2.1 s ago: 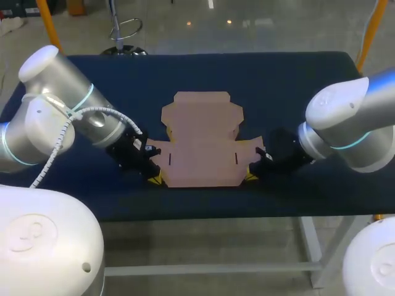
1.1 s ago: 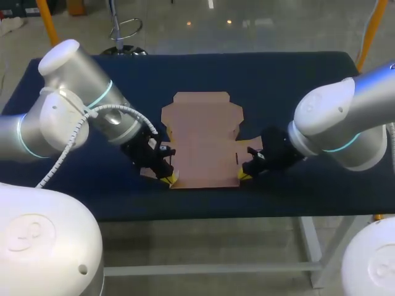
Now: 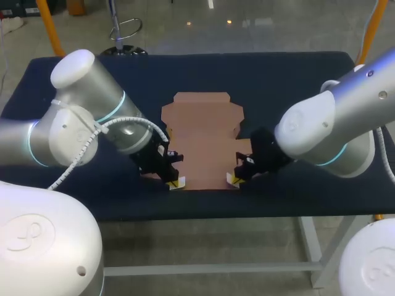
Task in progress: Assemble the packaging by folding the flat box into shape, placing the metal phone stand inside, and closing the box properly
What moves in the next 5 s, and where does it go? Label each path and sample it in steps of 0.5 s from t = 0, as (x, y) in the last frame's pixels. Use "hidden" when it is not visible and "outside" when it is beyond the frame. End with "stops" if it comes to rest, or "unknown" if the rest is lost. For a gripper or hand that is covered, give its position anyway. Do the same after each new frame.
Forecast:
robot's left gripper: (174, 182) (174, 183) (177, 184) (178, 185) (177, 178) (168, 162) (159, 142) (153, 136) (153, 136) (152, 130) (151, 121)
robot's right gripper: (237, 180) (235, 181) (234, 182) (234, 183) (235, 177) (251, 160) (273, 138) (284, 125) (284, 124) (282, 119) (277, 114)

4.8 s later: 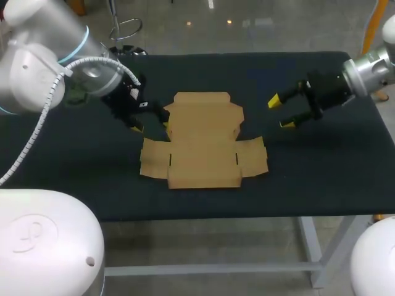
robot's left gripper: (152, 125) (149, 116) (144, 111) (142, 109) (139, 110) (137, 111) (135, 111) (134, 112) (135, 114) (137, 110) (135, 113)
robot's right gripper: (280, 115) (269, 112) (263, 113) (257, 114) (249, 114) (244, 114) (241, 113) (236, 113) (235, 112) (239, 107) (241, 105)

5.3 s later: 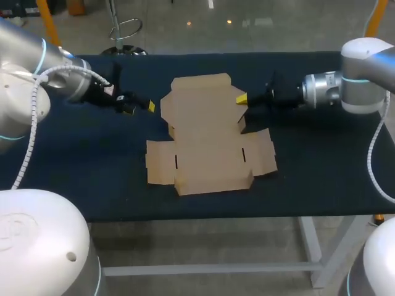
brown cardboard box: (209, 138) (207, 132) (206, 126) (204, 121) (203, 119) (201, 112) (198, 106) (197, 104) (196, 102) (195, 101) (194, 99)
robot's left gripper: (139, 109) (142, 104) (147, 98) (153, 89) (151, 84) (160, 80) (166, 76) (172, 75) stops
robot's right gripper: (241, 102) (247, 96) (245, 90) (242, 86) (242, 84) (240, 78) (239, 72) (237, 70) (235, 68) stops

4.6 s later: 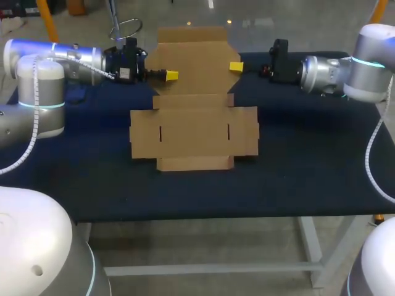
brown cardboard box: (194, 101) (194, 99) (194, 95) (196, 91) (199, 89) (199, 87) (201, 85) (206, 82) (210, 81) (210, 87) (210, 90)
robot's left gripper: (173, 74) (173, 74) (172, 70) (175, 65) (178, 61) (178, 60) (181, 58) (185, 57) (188, 58) (189, 66) (188, 67)
robot's right gripper: (234, 67) (234, 67) (248, 65) (270, 73) (283, 83) (288, 85) (291, 89) (304, 109) (310, 123) (306, 133) (302, 138)

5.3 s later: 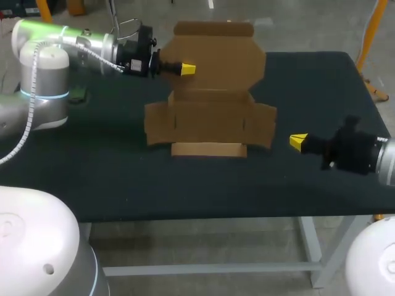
robot's right gripper: (296, 140) (285, 142) (284, 141) (266, 147) (245, 148) (230, 148) (215, 152) (208, 152) (203, 151) stops

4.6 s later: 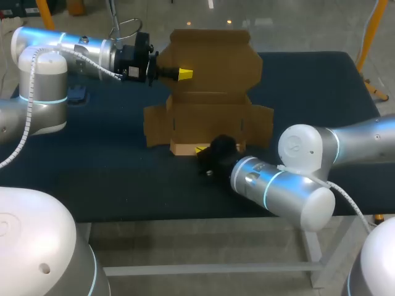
brown cardboard box: (209, 94) (209, 94) (209, 94) (209, 96) (209, 101) (210, 106) (210, 110) stops
robot's left gripper: (187, 72) (187, 73) (187, 73) (187, 76) (188, 85) (188, 94) (188, 100) (188, 104) stops

